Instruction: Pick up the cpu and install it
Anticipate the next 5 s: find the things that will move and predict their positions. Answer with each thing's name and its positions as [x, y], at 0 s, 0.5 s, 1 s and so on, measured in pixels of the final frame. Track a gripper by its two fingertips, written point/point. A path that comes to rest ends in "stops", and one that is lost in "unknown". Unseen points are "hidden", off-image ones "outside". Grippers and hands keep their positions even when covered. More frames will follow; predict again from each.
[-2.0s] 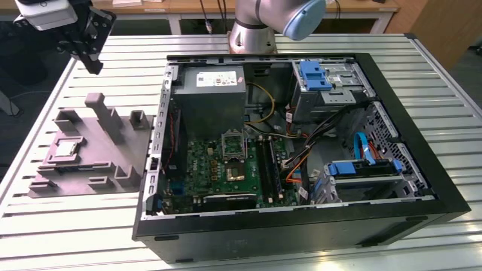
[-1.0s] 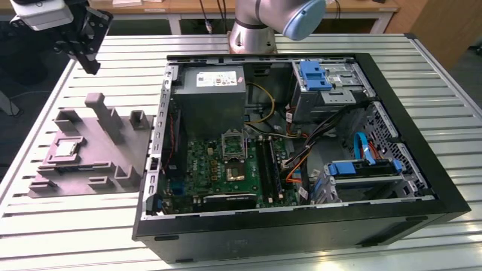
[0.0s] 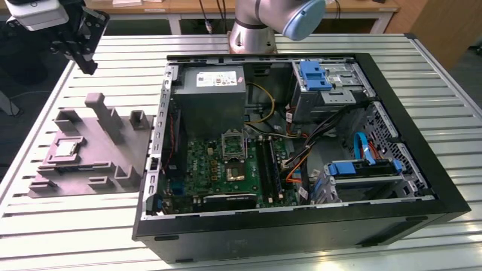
gripper: [92, 75]/[91, 75] [90, 75]/[90, 75] [89, 75]/[88, 75] [87, 75]/[87, 75] [86, 75]/[85, 75] [84, 75]/[84, 75] [83, 75]/[82, 75] [81, 75]/[81, 75] [80, 75]/[79, 75] stops

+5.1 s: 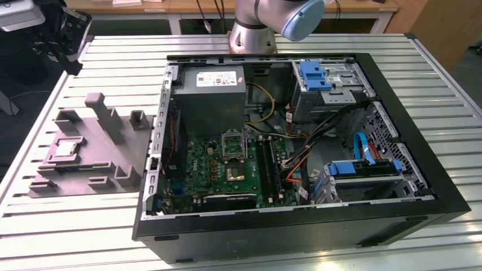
gripper: [77, 75]/[76, 75] [75, 76]/[75, 76] [74, 76]/[73, 76] [72, 76]/[72, 76] [71, 76]/[70, 76] [69, 76]/[69, 76] [68, 76]/[67, 76] [66, 76]/[66, 76] [63, 76]/[62, 76] [59, 76]/[59, 76] [57, 77]/[57, 77]

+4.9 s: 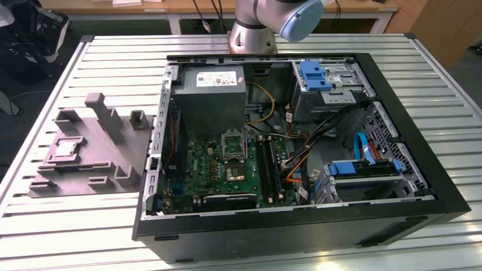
gripper: [57, 77]/[57, 77] [57, 77]/[57, 77] [57, 77]/[56, 77] [54, 77]/[54, 77] [49, 77]/[49, 77] [44, 77]/[43, 77] [39, 78]/[39, 78] [35, 78]/[34, 78] [30, 78]/[29, 78] [25, 79]/[24, 79] [20, 79]/[19, 79]

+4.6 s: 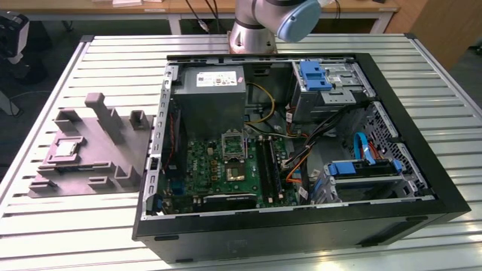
gripper: [24, 79]/[23, 79] [19, 79]/[18, 79] [14, 79]/[14, 79] [12, 80]/[12, 80] [12, 80]/[11, 80] [12, 80]/[11, 80] [14, 80]/[9, 80] [20, 79]/[3, 80] [24, 78]/outside [27, 78]/outside [28, 81]/outside

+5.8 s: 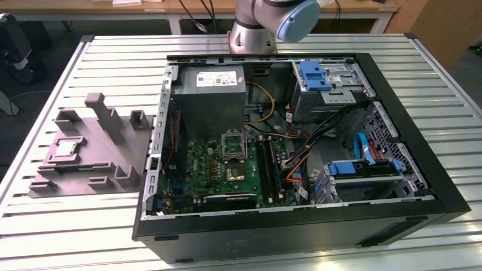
gripper: [29, 84]/outside [30, 86]/outside [30, 86]/outside [31, 86]/outside [31, 87]/outside [32, 88]/outside [32, 88]/outside stops

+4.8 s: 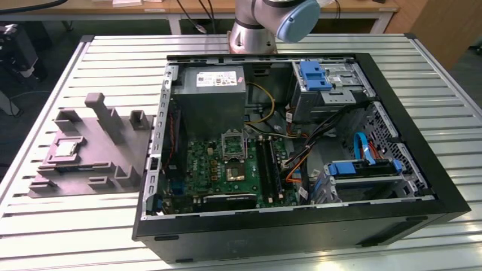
gripper: [34, 91]/[1, 92] [35, 91]/[1, 93] [36, 92]/[2, 94] [39, 96]/[5, 99] [42, 100]/[8, 102] stops

